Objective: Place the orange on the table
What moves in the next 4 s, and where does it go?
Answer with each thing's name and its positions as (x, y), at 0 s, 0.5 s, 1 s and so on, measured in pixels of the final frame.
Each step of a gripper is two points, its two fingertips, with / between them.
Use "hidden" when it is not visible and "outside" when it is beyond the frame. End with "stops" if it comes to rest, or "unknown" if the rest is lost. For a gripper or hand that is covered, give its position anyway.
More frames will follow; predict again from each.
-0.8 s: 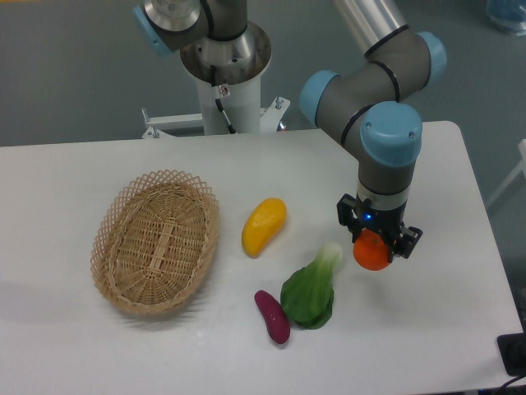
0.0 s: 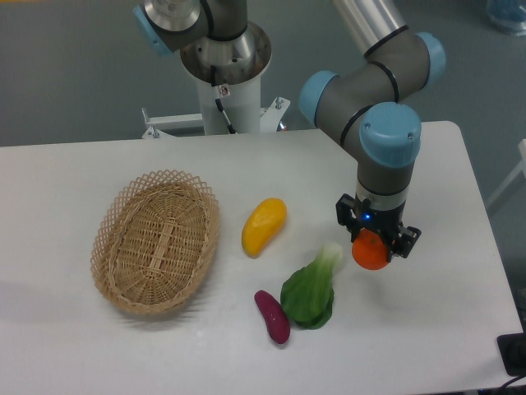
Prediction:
orange: (372, 250) (361, 239) (352, 224) (345, 204) stops
gripper: (382, 254)/(364, 244) (370, 247)/(353, 237) (363, 226)/(350, 215) (351, 208)/(336, 192) (355, 211)/(328, 183) (371, 224)/(335, 201) (401, 240)/(359, 218) (408, 245)/(364, 221) (408, 258)/(365, 232)

